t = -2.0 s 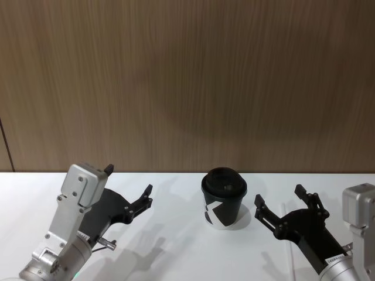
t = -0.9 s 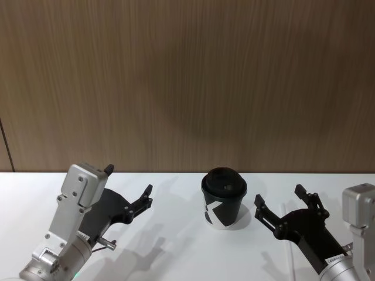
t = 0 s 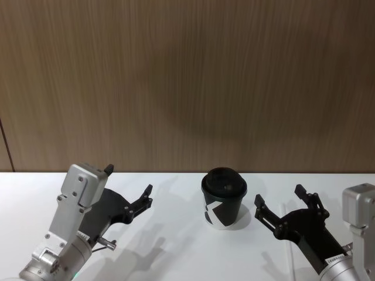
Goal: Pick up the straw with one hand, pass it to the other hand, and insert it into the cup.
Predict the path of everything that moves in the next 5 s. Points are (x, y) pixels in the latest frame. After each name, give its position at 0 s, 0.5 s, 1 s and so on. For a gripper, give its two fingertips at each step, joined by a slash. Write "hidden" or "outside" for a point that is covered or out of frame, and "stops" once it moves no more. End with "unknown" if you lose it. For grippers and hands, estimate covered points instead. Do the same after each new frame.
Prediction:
robot's right gripper: (260, 197)/(299, 187) (260, 198)/(300, 187) (267, 210)/(305, 198) (268, 221)/(306, 211) (271, 234)/(308, 227) (275, 247)/(312, 239) (276, 254)/(313, 246) (277, 262)/(314, 253) (277, 264)/(313, 255) (276, 264)/(309, 256) (283, 263)/(300, 258)

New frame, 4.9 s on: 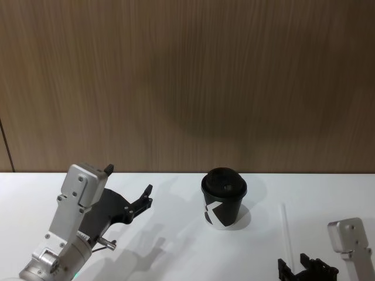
white straw: (288, 244) (278, 241) (277, 241) (284, 231) (298, 198) (302, 162) (298, 134) (283, 118) (259, 113) (229, 114) (216, 114)
robot's right gripper: (281, 263)/(302, 257) (291, 262)/(295, 261) (293, 262)/(294, 262) (299, 252)/(300, 252) (313, 224)/(314, 224) (323, 189)/(325, 188) (323, 163)/(325, 162) (314, 147)/(315, 146) (299, 144)/(300, 142) (277, 145)/(278, 143) (263, 144)/(263, 142)

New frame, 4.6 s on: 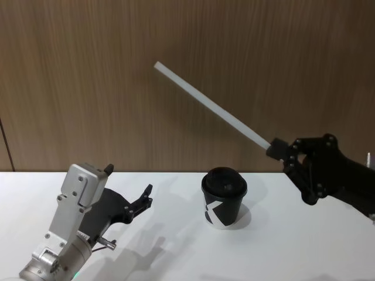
white straw: (223, 114) (215, 114) (206, 113) (203, 113) stops
robot's left gripper: (112, 166)/(149, 186) (112, 166)/(149, 186) (113, 164)/(150, 184) (110, 149)/(146, 167) (112, 131)/(143, 149) (122, 115)/(143, 136) (134, 102)/(143, 132) (142, 90)/(149, 122) (156, 83)/(165, 113) (165, 75)/(177, 103) (168, 69)/(182, 93)
robot's right gripper: (272, 145)/(273, 143) (262, 144)/(262, 142) (259, 144)/(259, 142) stops

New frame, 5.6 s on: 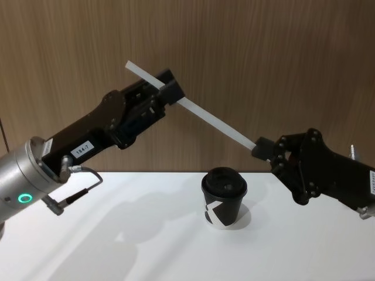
white straw: (202, 113) (202, 113) (202, 113) (200, 113) (197, 112) (194, 111) (200, 120) (207, 129) (209, 133) (212, 137) (214, 141)
robot's left gripper: (173, 73)/(179, 83) (172, 79)/(173, 81) (171, 79)/(172, 80) (171, 80)/(171, 81) (163, 79)/(164, 80) (169, 83)/(170, 84) (194, 97)/(196, 99) (204, 106)/(205, 107) (207, 110)/(209, 111) (211, 115)/(212, 116) (214, 119)/(215, 120)
robot's right gripper: (258, 144)/(258, 142) (258, 144)/(258, 142) (254, 148)/(257, 136) (250, 159)/(257, 124) (250, 170)/(260, 116) stops

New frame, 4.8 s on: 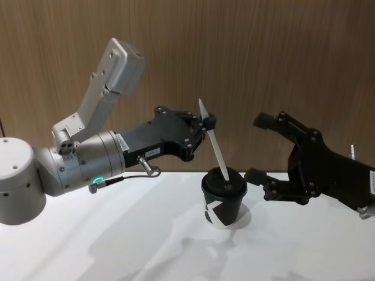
white straw: (213, 140) (216, 142) (217, 145) (219, 147) (220, 150) (222, 155) (227, 169) (232, 182) stops
robot's left gripper: (213, 117)/(214, 118) (216, 120)/(217, 122) (218, 123)/(220, 124) (219, 126)/(220, 127) (221, 128)/(222, 129) (222, 132)/(223, 133) (222, 132)/(225, 136) (218, 125)/(233, 142) (212, 120)/(238, 149) (204, 116)/(232, 147) (199, 110)/(228, 141)
robot's right gripper: (250, 170)/(260, 116) (250, 170)/(260, 116) (250, 170)/(260, 116) (250, 170)/(260, 116) (250, 170)/(260, 116) (250, 170)/(260, 116) (250, 170)/(260, 116) (250, 170)/(260, 116) (250, 169)/(260, 116) (253, 134)/(270, 90) (258, 97)/(282, 69)

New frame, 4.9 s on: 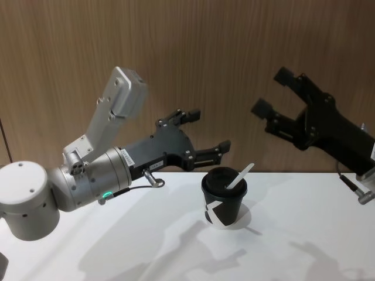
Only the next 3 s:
robot's left gripper: (200, 111)/(229, 142) (196, 101)/(227, 132) (193, 96)/(227, 128) (186, 99)/(221, 129) (183, 100)/(218, 130) (182, 100)/(217, 130) unknown
robot's right gripper: (258, 100)/(281, 70) (257, 98)/(282, 78) (255, 108)/(280, 93) (255, 108)/(281, 95) stops

